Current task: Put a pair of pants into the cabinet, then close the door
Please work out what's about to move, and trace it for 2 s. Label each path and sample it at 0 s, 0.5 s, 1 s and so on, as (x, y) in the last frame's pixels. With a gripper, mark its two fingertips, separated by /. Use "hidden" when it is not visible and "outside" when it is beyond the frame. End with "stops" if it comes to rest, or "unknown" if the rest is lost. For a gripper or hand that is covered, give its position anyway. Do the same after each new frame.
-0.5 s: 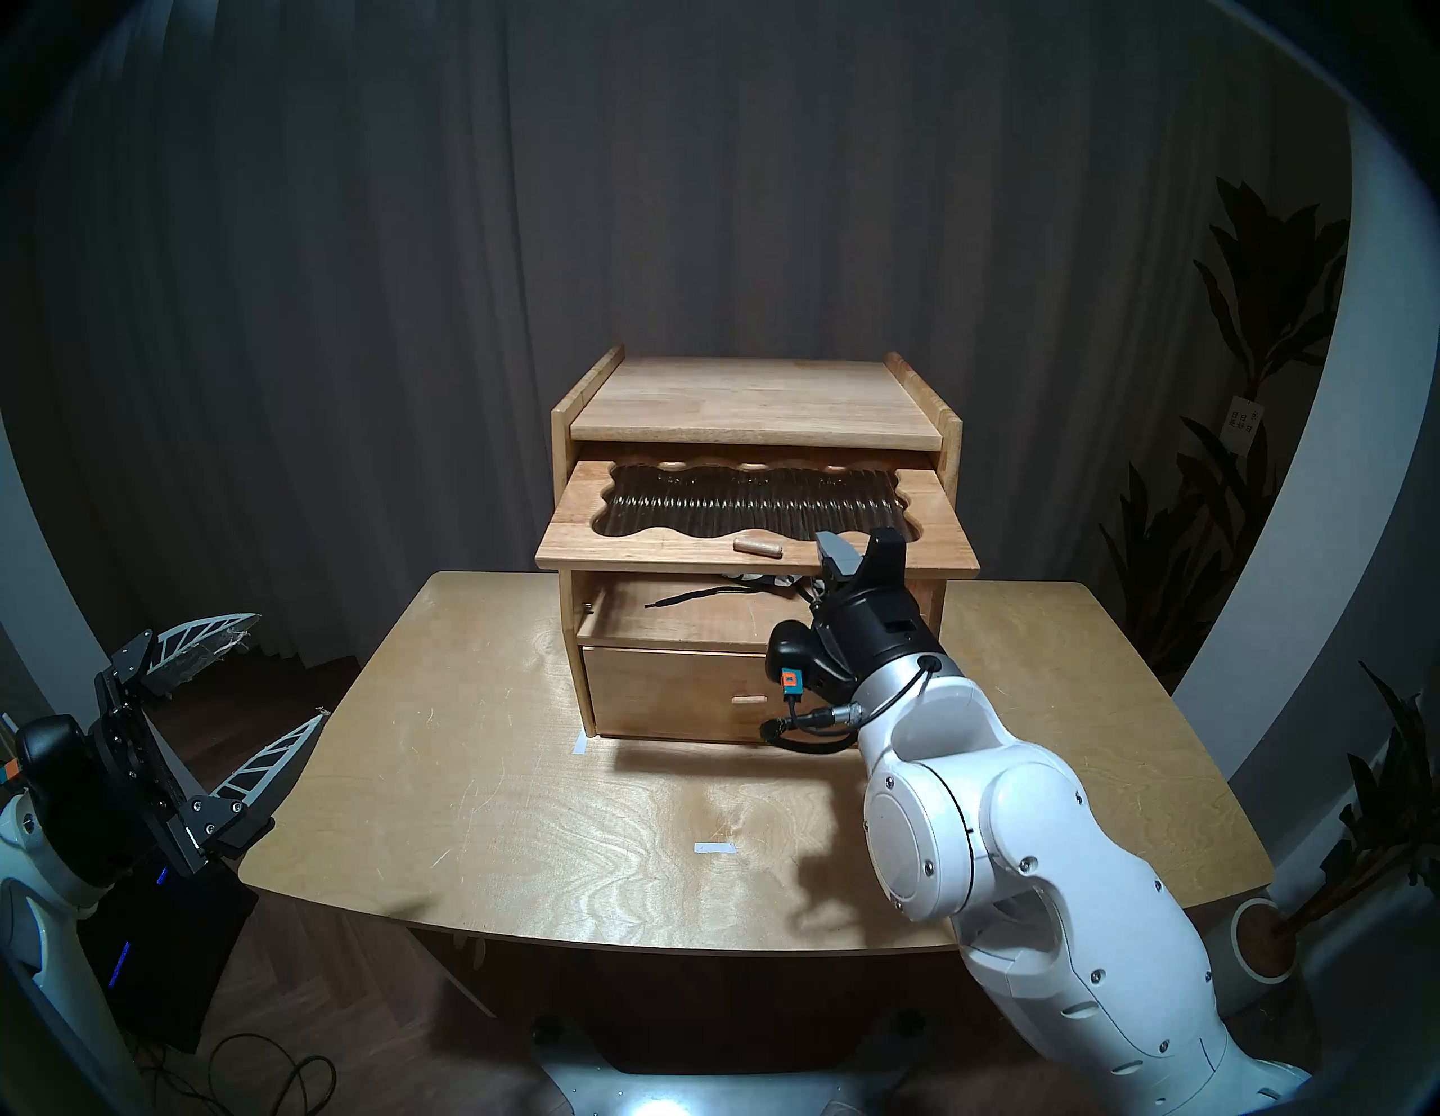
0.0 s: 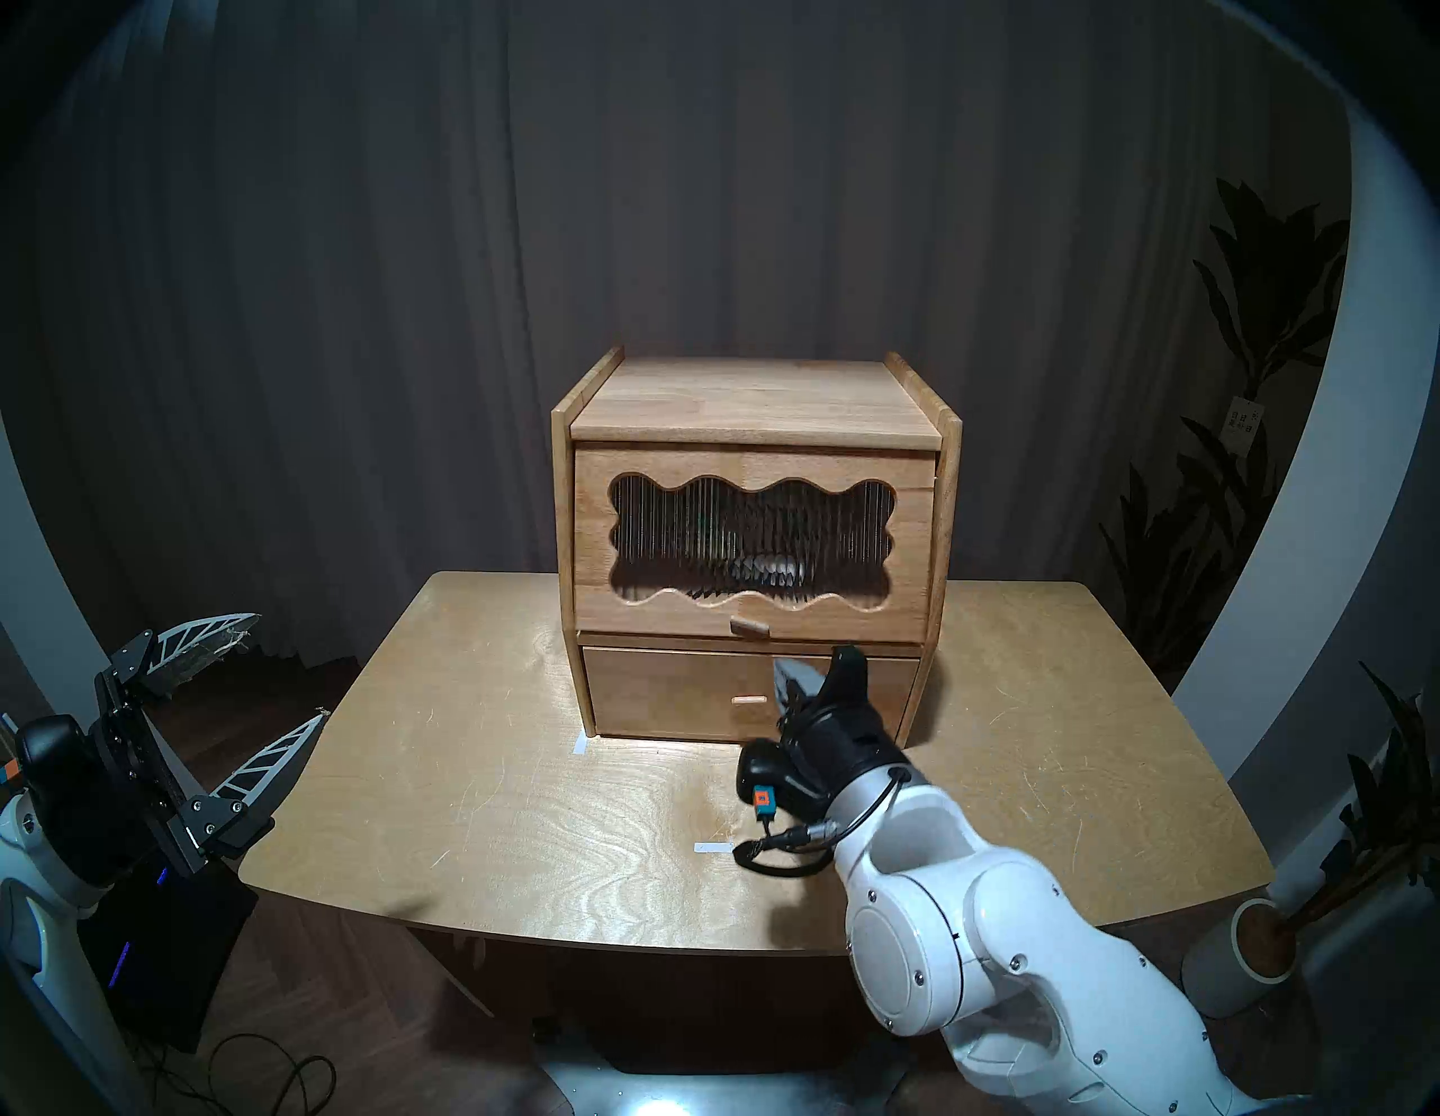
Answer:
robot's right gripper: (777, 665)/(776, 673) (780, 594)/(734, 667) (964, 426)/(877, 481) (1115, 464)/(1020, 491) (1113, 580)/(1034, 588)

